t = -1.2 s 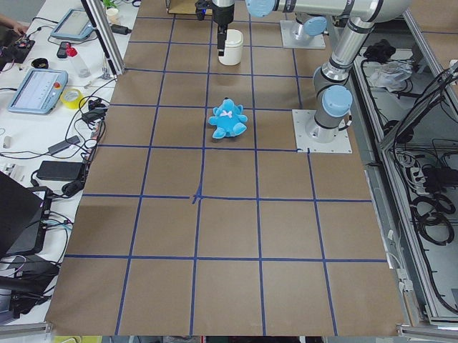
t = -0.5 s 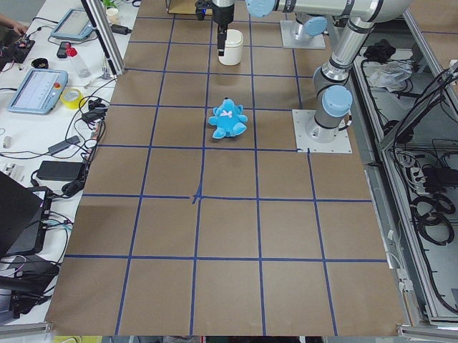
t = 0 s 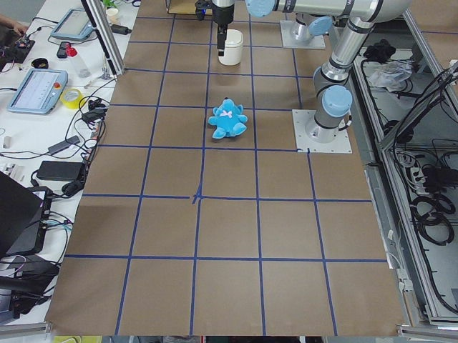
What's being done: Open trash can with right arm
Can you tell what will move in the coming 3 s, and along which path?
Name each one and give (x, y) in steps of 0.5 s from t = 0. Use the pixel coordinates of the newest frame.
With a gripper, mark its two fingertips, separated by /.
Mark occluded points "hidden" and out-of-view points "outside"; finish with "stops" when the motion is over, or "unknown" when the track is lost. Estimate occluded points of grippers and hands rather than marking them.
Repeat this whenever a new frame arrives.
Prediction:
right gripper: (229, 21)/(229, 19) (231, 29)/(231, 27) (232, 33)/(232, 32) (232, 34)/(232, 32) (229, 28)/(229, 27) (227, 23)/(227, 22) (225, 19)/(225, 18)

